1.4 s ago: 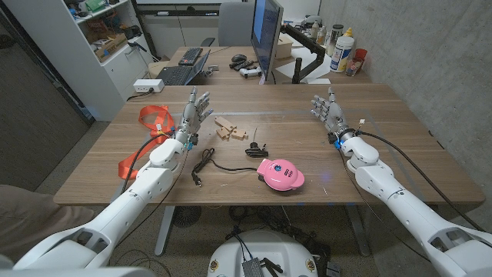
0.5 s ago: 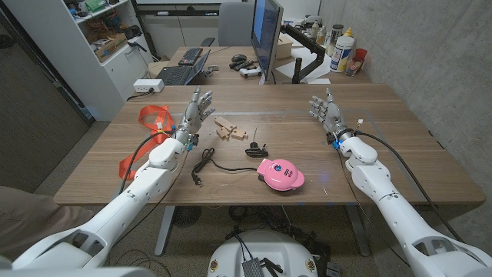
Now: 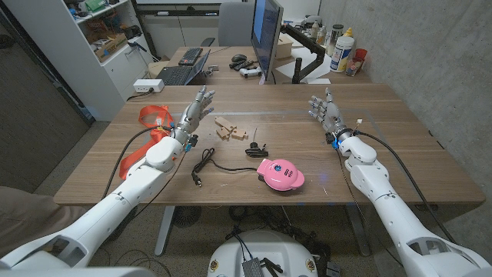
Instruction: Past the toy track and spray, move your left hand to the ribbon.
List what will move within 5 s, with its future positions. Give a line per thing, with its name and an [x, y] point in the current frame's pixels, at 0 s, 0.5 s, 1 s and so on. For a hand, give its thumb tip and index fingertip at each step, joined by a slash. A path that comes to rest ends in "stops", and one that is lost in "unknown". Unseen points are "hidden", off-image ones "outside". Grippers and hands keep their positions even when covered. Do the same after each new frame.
left robot hand: [204, 86]/[214, 91] [206, 89]/[213, 93] [207, 91]/[212, 94] [208, 93]/[210, 96] [206, 95]/[203, 98] [205, 97]/[199, 100] [204, 101]/[198, 101] [205, 103]/[198, 103] [205, 108]/[198, 105] [201, 112]/[194, 106] [199, 114]/[190, 108]

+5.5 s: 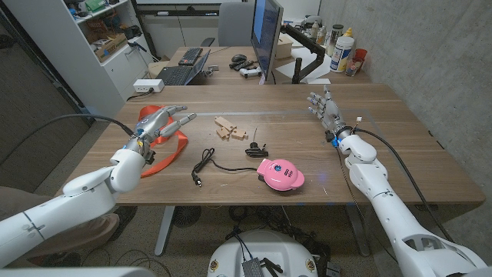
left robot hand: [195, 115]/[187, 108] [196, 117]/[186, 105] [192, 120]/[182, 109] [189, 124]/[178, 112] [184, 125]/[173, 113] [179, 124]/[168, 113] [177, 123]/[166, 112] [174, 123]/[163, 112] [171, 122]/[160, 112] [169, 120]/[157, 110] [168, 118]/[155, 108]

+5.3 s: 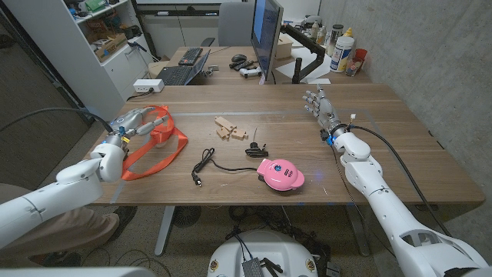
left robot hand: [168, 117]/[155, 108] [169, 116]/[156, 107] [172, 115]/[160, 106] [175, 115]/[162, 108] [176, 115]/[164, 109] [178, 116]/[166, 111] [181, 115]/[169, 110] [183, 116]/[171, 111] [183, 118]/[171, 113] stops

